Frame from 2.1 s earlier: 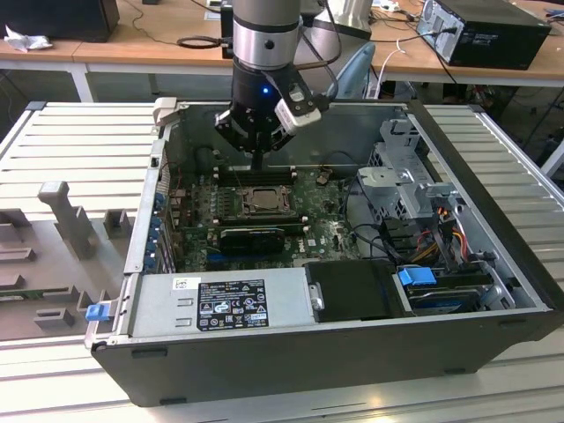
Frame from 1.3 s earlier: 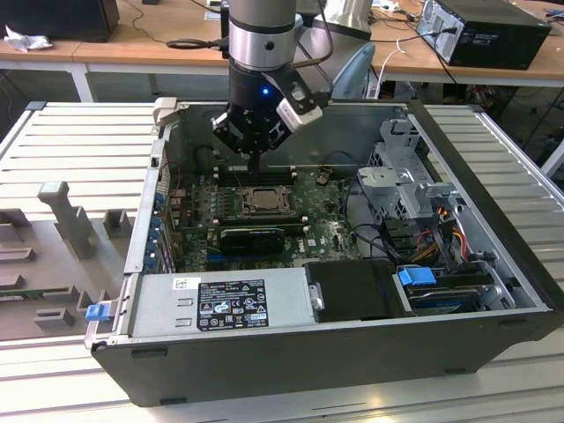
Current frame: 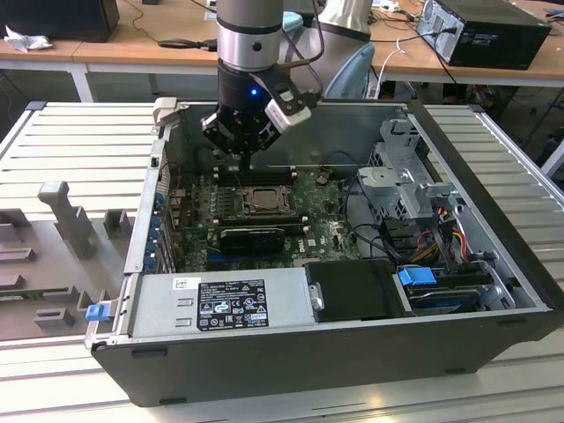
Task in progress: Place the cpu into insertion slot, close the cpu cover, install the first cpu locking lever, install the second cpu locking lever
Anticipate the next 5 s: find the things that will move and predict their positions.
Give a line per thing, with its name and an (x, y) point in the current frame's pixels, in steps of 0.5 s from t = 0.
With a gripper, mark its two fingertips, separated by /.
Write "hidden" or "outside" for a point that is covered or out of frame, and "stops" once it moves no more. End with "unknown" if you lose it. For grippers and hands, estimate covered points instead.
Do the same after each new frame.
first metal CPU locking lever: (236, 177) (236, 177) (236, 177) (236, 177) (236, 177) (236, 177) (236, 177) (238, 177) (240, 177) (241, 177) (251, 178)
gripper: (243, 173)/(243, 173) (237, 174)/(236, 174) (232, 176)/(232, 176) (228, 178)/(228, 178) (222, 179)/(221, 179) (221, 176)/(221, 176) (221, 169)/(221, 169) (225, 169)/(225, 169) (232, 169)/(231, 169) (235, 169)/(234, 169) (237, 169)/(237, 169)

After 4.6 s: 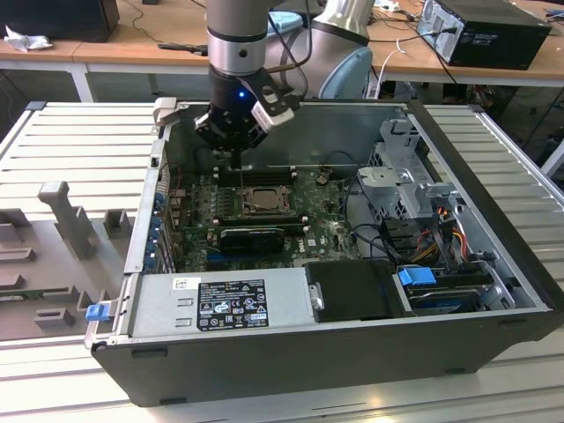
first metal CPU locking lever: (241, 177) (254, 178) (261, 179) stops
gripper: (235, 169)/(235, 169) (238, 169)/(237, 169) (242, 169)/(242, 169) (245, 169)/(245, 169) (248, 169)/(248, 169) (252, 169)/(252, 169) (252, 167)/(252, 167) (254, 169)/(253, 169) (258, 171)/(258, 171) (263, 174)/(263, 174) (264, 176)/(264, 176)

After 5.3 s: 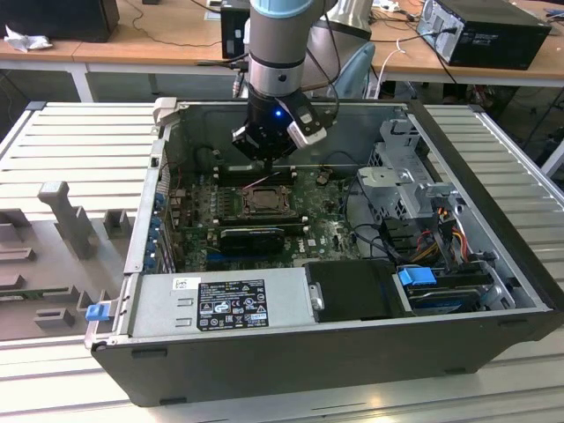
gripper: (266, 176)/(266, 176) (271, 178)/(270, 178) (271, 181)/(270, 181) (272, 184)/(271, 184) (272, 185)/(272, 185) (273, 186)/(272, 186) (273, 188)/(272, 188) (273, 184)/(272, 184) stops

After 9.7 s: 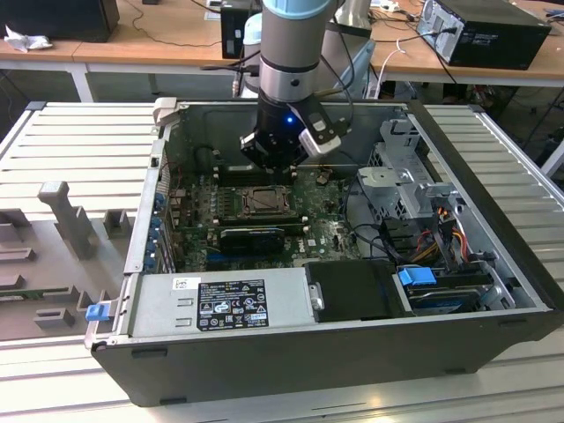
gripper: (276, 184)/(276, 184) (277, 185)/(276, 185) (278, 193)/(277, 193) (277, 202)/(277, 202) (269, 208)/(268, 208) (258, 212)/(257, 212) (255, 216)/(255, 216) (252, 216)/(252, 216) (247, 216)/(247, 216) (242, 217)/(242, 217) (242, 219)/(241, 219)

